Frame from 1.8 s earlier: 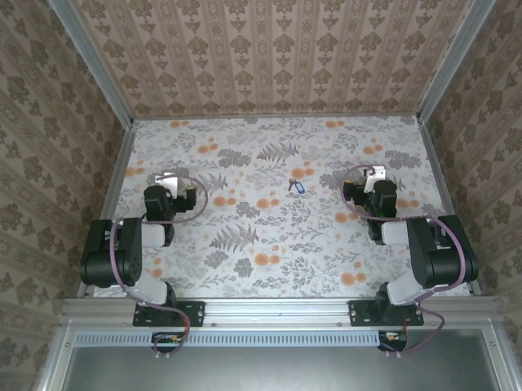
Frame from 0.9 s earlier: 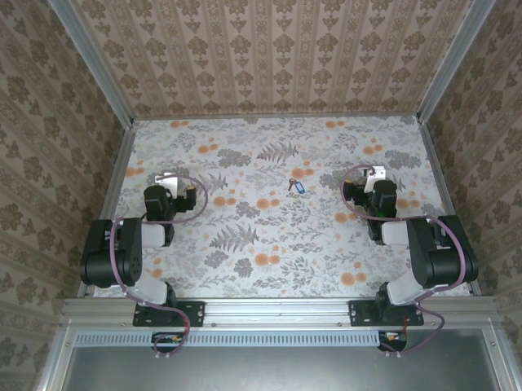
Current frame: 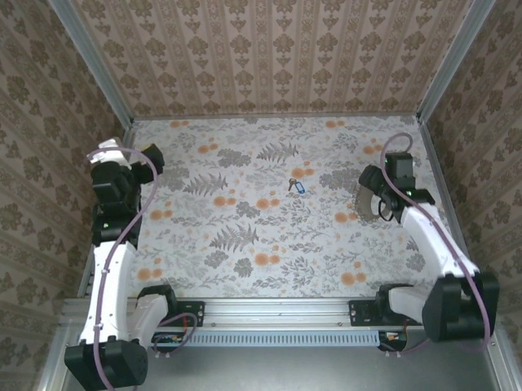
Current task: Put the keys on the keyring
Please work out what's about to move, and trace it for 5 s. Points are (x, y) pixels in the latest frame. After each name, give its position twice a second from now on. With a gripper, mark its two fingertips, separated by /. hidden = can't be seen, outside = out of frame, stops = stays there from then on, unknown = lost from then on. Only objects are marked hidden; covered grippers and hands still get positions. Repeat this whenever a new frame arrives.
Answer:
metal key organizer plate with rings: (375, 200) (374, 200) (356, 200) (311, 225) (293, 235) (293, 235) (292, 235) (277, 238) (261, 236) (268, 234) (268, 237)
robot's left gripper: (120, 160)/(151, 147) (185, 183)/(211, 181) (182, 184)/(209, 182) (184, 184)/(211, 184) (196, 187)/(222, 191) (204, 189)/(230, 198) (215, 191)/(239, 204) (230, 190)/(249, 205) (228, 184)/(239, 199) (254, 213)/(255, 225) (262, 223)/(262, 228)
robot's right gripper: (369, 175)/(389, 187) (351, 202)/(370, 209) (323, 208)/(342, 210) (265, 230)/(285, 228) (319, 208)/(330, 211) (314, 218)/(322, 223) (314, 216)/(315, 217) (290, 217)/(290, 217) (270, 208)/(271, 208) (264, 224)/(264, 223) (261, 224)/(261, 223)

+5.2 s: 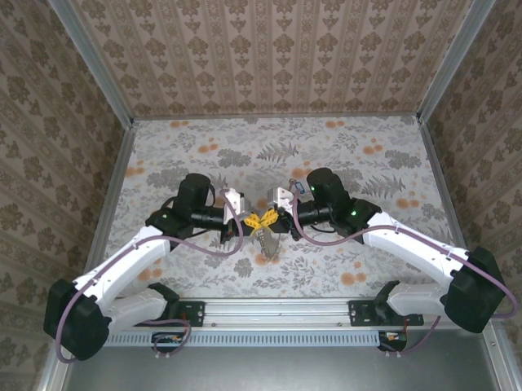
metal key organizer plate with rings: (266, 238) (270, 241) (263, 238) (274, 241) (283, 242) (280, 241) (281, 240) (282, 240) (280, 241) (272, 235) (270, 244)
robot's left gripper: (262, 226)/(262, 226) (264, 220)/(264, 220) (269, 226)/(269, 226) (274, 227)/(274, 227) (275, 222)/(274, 228) (276, 227)/(276, 227) (276, 225)/(276, 225) (275, 229)/(275, 229) (275, 228)/(275, 228) (264, 221)/(263, 234) (266, 220)/(266, 230)
robot's right gripper: (261, 224)/(261, 223) (275, 234)/(276, 224) (274, 231)/(275, 223) (276, 228)/(276, 227) (281, 228)/(281, 227) (282, 229)/(282, 229) (280, 231)/(281, 222) (281, 229)/(282, 220) (279, 229)/(280, 224) (277, 225)/(277, 225) (274, 229)/(274, 228)

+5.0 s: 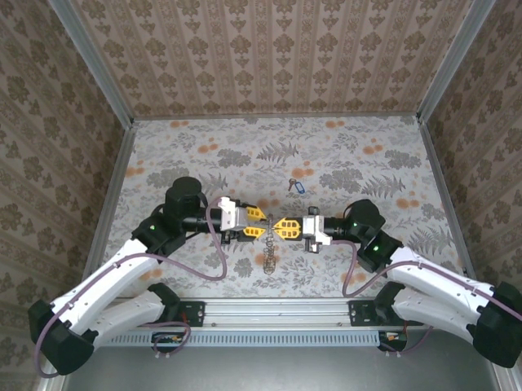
metal key organizer plate with rings: (270, 244) (271, 241) (273, 238) (272, 239) (277, 232) (284, 229) (279, 212) (279, 211) (279, 217) stops
robot's left gripper: (266, 220)/(265, 230) (267, 224)/(266, 234) (271, 226)/(271, 229) (274, 223)/(274, 223) (279, 219)/(279, 219) (281, 217)/(281, 217) (279, 199)/(279, 199) (277, 191)/(277, 191) (279, 201)/(279, 201) (279, 204)/(279, 204) (278, 211)/(278, 211)
robot's right gripper: (274, 229)/(274, 228) (272, 229)/(272, 228) (272, 228)/(272, 227) (276, 227)/(277, 219) (280, 227)/(282, 218) (286, 226)/(288, 217) (292, 236)/(293, 224) (288, 231)/(295, 205) (292, 230)/(290, 205) (285, 226)/(282, 205) (293, 222)/(294, 196)

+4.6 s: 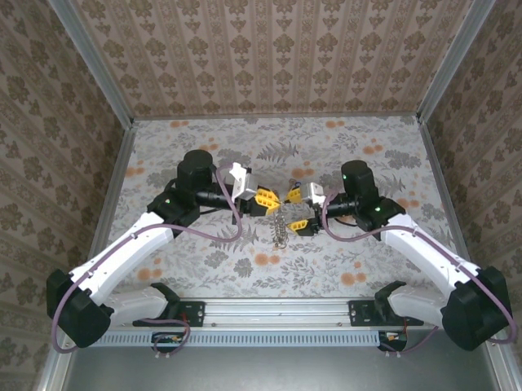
metal key organizer plate with rings: (280, 221) (279, 221) (277, 221) (277, 219) (281, 210) (285, 210) (285, 213) (283, 220) (284, 222) (283, 216) (281, 214)
robot's left gripper: (279, 205)/(279, 205) (277, 213)/(277, 213) (274, 211)/(274, 211) (256, 200)/(252, 233) (262, 208)/(259, 236) (273, 217)/(268, 244) (276, 222)/(270, 246) (277, 225)/(272, 245) (277, 221)/(274, 239) (275, 213)/(275, 222) (273, 215)/(273, 218)
robot's right gripper: (287, 225)/(285, 202) (293, 224)/(292, 201) (289, 223)/(289, 222) (293, 219)/(293, 218) (294, 212)/(294, 211) (295, 212)/(295, 211) (294, 210)/(294, 209) (292, 216)/(292, 215) (296, 217)/(295, 216) (295, 212)/(295, 211) (292, 212)/(292, 211)

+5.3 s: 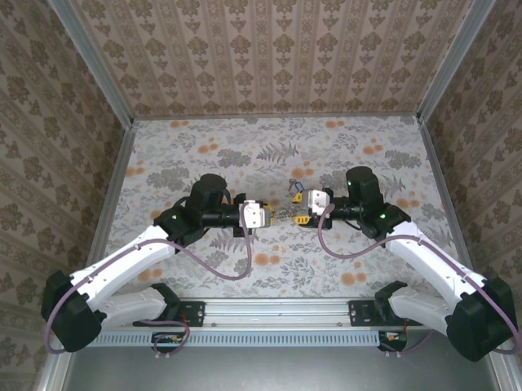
metal key organizer plate with rings: (281, 214) (277, 213) (279, 215) (279, 214) (279, 211) (277, 208) (277, 209) (275, 218) (271, 216) stops
robot's left gripper: (274, 215)/(274, 218) (268, 214)/(268, 217) (268, 215)/(268, 218) (270, 215)/(270, 218) (268, 213)/(268, 215) (265, 209)/(265, 211) (269, 209)/(269, 212) (269, 224)/(269, 227) stops
robot's right gripper: (292, 217)/(293, 202) (293, 202)/(294, 192) (287, 224)/(288, 211) (286, 220)/(288, 210) (287, 212)/(287, 211) (283, 205)/(283, 204) (283, 200)/(284, 199) (291, 224)/(291, 212) (284, 241)/(283, 229) (283, 236)/(283, 225) (283, 233)/(284, 230)

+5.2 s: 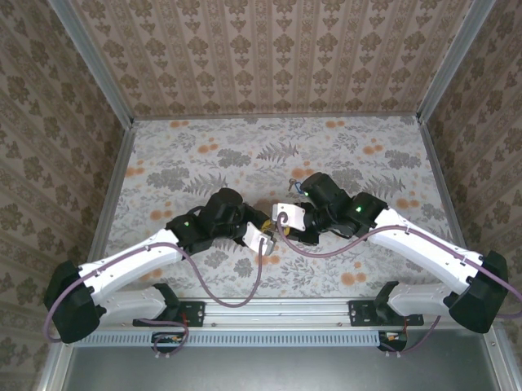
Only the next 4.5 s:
metal key organizer plate with rings: (270, 216) (271, 215) (274, 217) (276, 228) (279, 227) (283, 229) (280, 230) (277, 231) (276, 232) (274, 234)
robot's left gripper: (270, 222)/(269, 225) (270, 222)/(269, 224) (269, 220)/(269, 223) (270, 205)/(272, 224) (270, 212)/(271, 223) (273, 217)/(273, 225) (268, 211)/(269, 223) (273, 214)/(274, 221) (275, 222)/(275, 222) (274, 224)/(274, 224)
robot's right gripper: (284, 233)/(284, 230) (286, 229)/(286, 229) (285, 222)/(285, 221) (284, 217)/(284, 216) (281, 216)/(281, 215) (279, 217)/(279, 216) (279, 218)/(279, 217) (278, 218)/(278, 218) (278, 224)/(279, 220) (277, 231)/(278, 224)

